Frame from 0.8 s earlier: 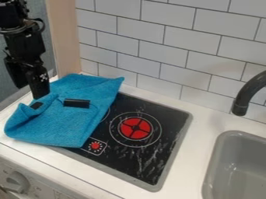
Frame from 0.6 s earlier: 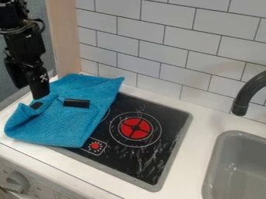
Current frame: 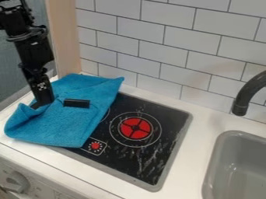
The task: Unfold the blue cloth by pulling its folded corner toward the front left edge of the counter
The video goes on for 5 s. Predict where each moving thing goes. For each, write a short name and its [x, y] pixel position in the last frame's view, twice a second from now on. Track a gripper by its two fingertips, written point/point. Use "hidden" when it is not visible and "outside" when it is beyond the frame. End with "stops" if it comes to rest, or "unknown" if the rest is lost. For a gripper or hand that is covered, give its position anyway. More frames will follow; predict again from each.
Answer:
blue cloth: [65, 110] [65, 110] [65, 110] [65, 110] [64, 111] [64, 112] [63, 113] [62, 115] [59, 118] [55, 121] [53, 123]
black robot gripper: [47, 103]/[41, 91] [57, 106]/[65, 93] [70, 110]/[81, 95] [76, 111]/[83, 102] [77, 108]/[82, 102] [77, 105]/[81, 100] [70, 106]/[74, 102] [52, 115]/[57, 109] [26, 136]/[33, 130] [17, 154]/[27, 143] [9, 166]/[26, 144]

